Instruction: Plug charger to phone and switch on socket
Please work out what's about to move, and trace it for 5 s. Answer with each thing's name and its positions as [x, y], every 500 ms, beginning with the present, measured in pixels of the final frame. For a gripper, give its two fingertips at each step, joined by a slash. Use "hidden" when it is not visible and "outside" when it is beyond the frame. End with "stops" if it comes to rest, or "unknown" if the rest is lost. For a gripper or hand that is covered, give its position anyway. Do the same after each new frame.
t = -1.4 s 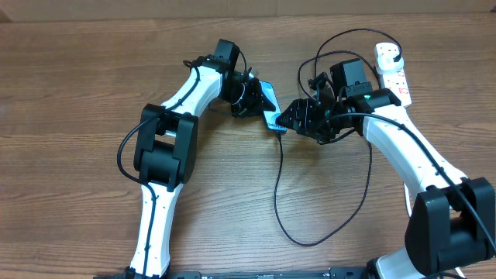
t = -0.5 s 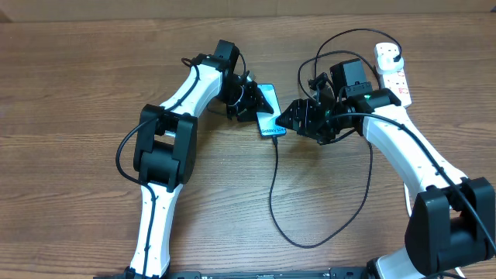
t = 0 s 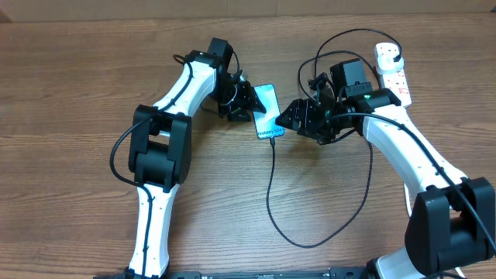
robot's left gripper: [251, 118]/[263, 112] [227, 114]/[242, 107] [182, 74]/[219, 63] [163, 79]/[204, 68] stops
robot's right gripper: [279, 123]/[298, 131] [277, 122]/[301, 131] [282, 125]/[307, 137] [351, 81]/[385, 98] [419, 52]/[455, 73] [415, 72]/[452, 84] [407, 70]/[444, 80] [404, 78]/[439, 88] [406, 76]/[441, 88] [406, 68]/[441, 80] [394, 71]/[426, 87]

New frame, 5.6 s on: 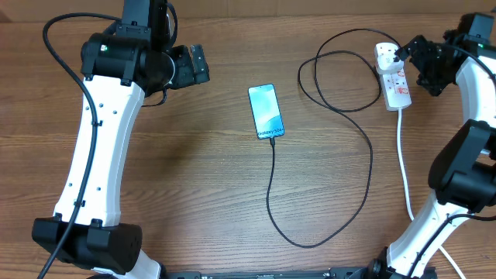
robot's right gripper: [400, 55]/[421, 81] [419, 69]/[448, 91] [405, 75]/[432, 94] [403, 74]/[431, 94] [400, 75]/[428, 95] [404, 74]/[430, 95] [410, 75]/[432, 101] [413, 72]/[432, 100] [415, 65]/[438, 91] [411, 66]/[438, 87] [407, 74]/[433, 95]

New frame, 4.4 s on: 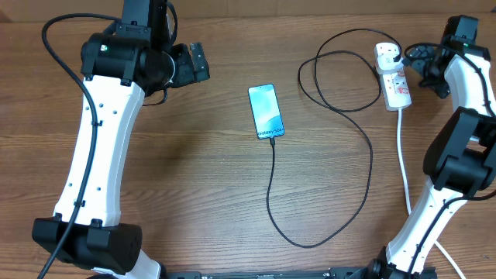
robot's right gripper: [411, 64]/[437, 87] [408, 72]/[435, 94] [404, 73]/[430, 94] [404, 75]/[430, 96] [403, 75]/[429, 95] [402, 74]/[428, 94] [400, 76]/[427, 95] [398, 76]/[426, 97] [444, 68]/[482, 101] [405, 105]/[446, 134] [387, 160]/[422, 195]

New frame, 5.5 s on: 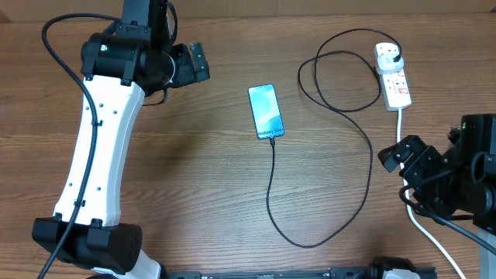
robot's right gripper: [383, 158]/[417, 193] [383, 159]/[418, 193] [374, 157]/[409, 186] [363, 159]/[398, 174] [358, 166]/[397, 172] [365, 175]/[403, 178] [356, 168]/[391, 168] [353, 162]/[387, 159] [352, 154]/[386, 150] [349, 154]/[384, 148] [345, 158]/[382, 155]

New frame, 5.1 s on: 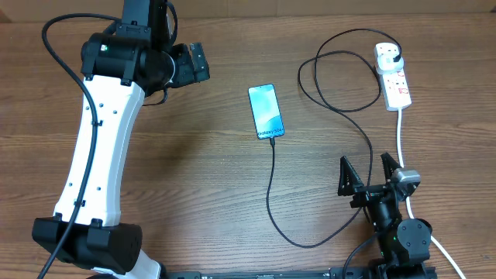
robot's left gripper: [164, 81]/[204, 68] [164, 81]/[204, 68] [164, 81]/[204, 68] [164, 81]/[204, 68] [164, 81]/[204, 68] [164, 81]/[204, 68] [164, 81]/[204, 68] [164, 81]/[204, 68] [163, 84]/[204, 71] [156, 99]/[198, 86] [156, 116]/[198, 103]
robot's right gripper: [346, 158]/[383, 155] [348, 158]/[390, 154] [354, 157]/[396, 154] [354, 157]/[396, 154] [350, 158]/[392, 153] stops

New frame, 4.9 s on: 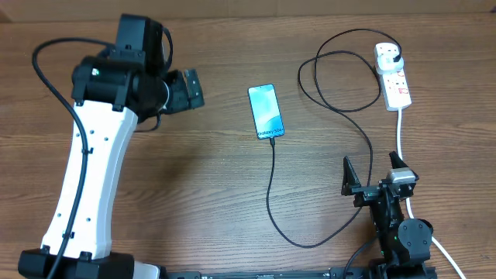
robot's left gripper: [157, 109]/[198, 96] [144, 138]/[188, 126] [140, 151]/[182, 138] [154, 150]/[193, 147] [154, 159]/[194, 162] [153, 161]/[193, 167] [150, 162]/[191, 168] [144, 160]/[186, 166] [142, 152]/[185, 160] [134, 156]/[176, 159] [135, 164]/[176, 164]

